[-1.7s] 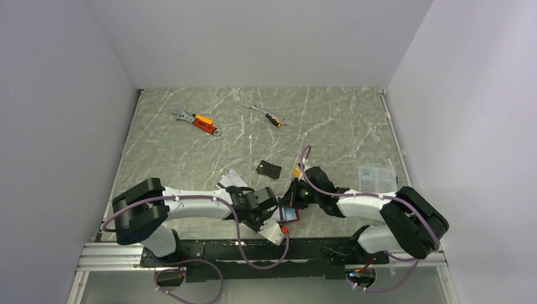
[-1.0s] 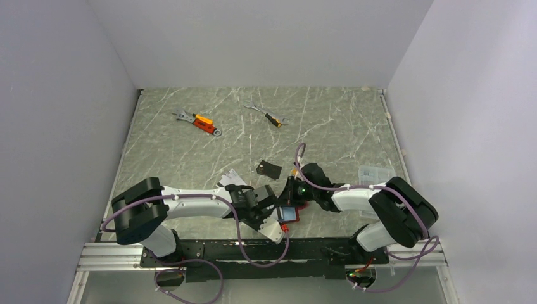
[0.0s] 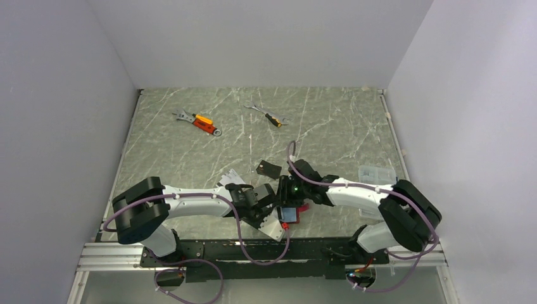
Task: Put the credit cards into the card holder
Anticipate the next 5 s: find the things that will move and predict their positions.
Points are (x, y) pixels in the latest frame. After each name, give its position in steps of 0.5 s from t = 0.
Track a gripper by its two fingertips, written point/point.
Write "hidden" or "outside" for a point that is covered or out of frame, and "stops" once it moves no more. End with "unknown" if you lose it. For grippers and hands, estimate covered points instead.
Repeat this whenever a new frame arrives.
robot's left gripper: (255, 215)/(255, 215) (255, 215)/(255, 215) (255, 215)/(255, 215) (254, 214)/(254, 214) (255, 183)/(253, 189) (260, 171)/(260, 174) (264, 169)/(263, 170) (266, 169)/(265, 170) (265, 164)/(265, 165) (259, 169)/(258, 170) (258, 172)/(258, 173)
robot's right gripper: (273, 205)/(281, 206) (268, 207)/(276, 207) (274, 209)/(274, 209) (272, 207)/(273, 207) (279, 187)/(286, 188) (274, 156)/(285, 157) (275, 160)/(284, 161) (273, 162)/(279, 163) (275, 166)/(281, 168) (274, 169)/(278, 171) (274, 172)/(279, 173)

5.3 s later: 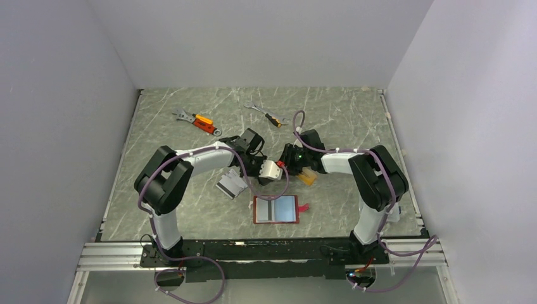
robot's left gripper: (257, 175)/(257, 175) (260, 179)/(260, 179) (261, 179)/(261, 179) (260, 178)/(260, 178) (258, 178)/(258, 178) (254, 179)/(254, 179) (250, 179)/(250, 179) (249, 179)/(249, 179) (247, 180)/(247, 180) (249, 175)/(249, 175) (249, 175)/(249, 175)
robot's right gripper: (273, 170)/(278, 172) (271, 170)/(276, 172) (271, 170)/(276, 172) (270, 170)/(275, 172) (267, 169)/(273, 171) (266, 168)/(272, 170) (265, 168)/(272, 170) (264, 168)/(271, 170) (266, 170)/(273, 172) (263, 165)/(269, 167) (257, 171)/(263, 173)

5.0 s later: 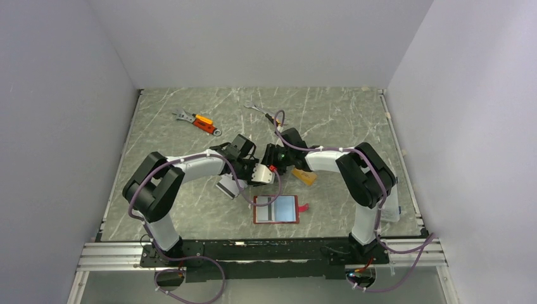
black credit card: hidden hidden hidden hidden hidden hidden (258, 179) (260, 180) (264, 181) (267, 182) (271, 182)
robot's left gripper: (249, 175)/(249, 175) (248, 175)/(248, 175) (248, 176)/(248, 176) (247, 177)/(247, 177) (247, 177)/(247, 177) (251, 179)/(251, 179) (246, 169)/(246, 169) (250, 181)/(250, 181) (254, 176)/(254, 176) (257, 183)/(257, 183) (257, 183)/(257, 183)
robot's right gripper: (256, 172)/(263, 174) (256, 172)/(261, 173) (256, 173)/(260, 175) (255, 174)/(259, 175) (255, 174)/(258, 175) (257, 176)/(257, 176) (261, 178)/(261, 178) (266, 177)/(266, 177) (268, 176)/(268, 176) (269, 179)/(269, 179) (266, 182)/(268, 183)

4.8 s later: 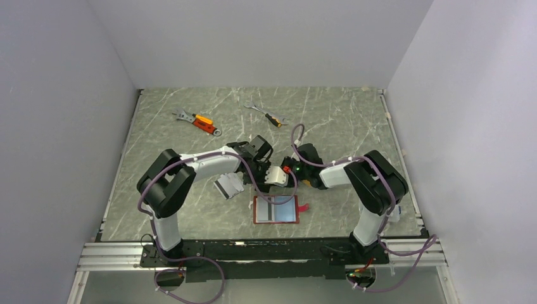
black credit card: (268, 182) (276, 181) (283, 178) (287, 184) (300, 199) (301, 204) (300, 204) (297, 205) (295, 205) (289, 202) (277, 205)
robot's left gripper: (257, 182)/(257, 182) (257, 183)/(257, 183) (253, 181)/(253, 181) (251, 178)/(251, 178) (252, 196)/(252, 196) (252, 195)/(252, 195) (251, 197)/(251, 197) (249, 200)/(249, 200) (250, 205)/(250, 205) (249, 203)/(249, 203) (247, 201)/(247, 201)
robot's right gripper: (268, 183)/(270, 183) (265, 181)/(267, 183) (266, 180)/(266, 181) (283, 181)/(283, 181) (304, 202)/(305, 202) (306, 205)/(306, 205) (302, 202)/(302, 202) (299, 207)/(299, 207) (296, 206)/(296, 206) (286, 206)/(287, 206) (275, 203)/(275, 203)

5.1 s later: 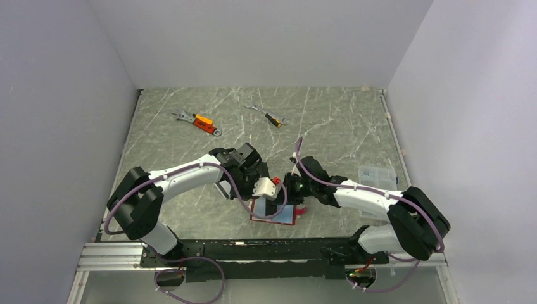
robot's left gripper: (247, 200)/(247, 200) (249, 202)/(249, 202) (251, 217)/(251, 217) (250, 216)/(250, 216) (255, 205)/(254, 206) (256, 205)/(256, 205) (255, 208)/(255, 208) stops
robot's right gripper: (273, 202)/(273, 203) (274, 205)/(275, 205) (279, 211)/(279, 211) (278, 209)/(278, 210) (279, 209)/(279, 209) (282, 207)/(283, 207) (284, 206)/(284, 206) (283, 203)/(283, 203) (280, 203)/(280, 203) (278, 207)/(278, 207) (282, 204)/(282, 205)

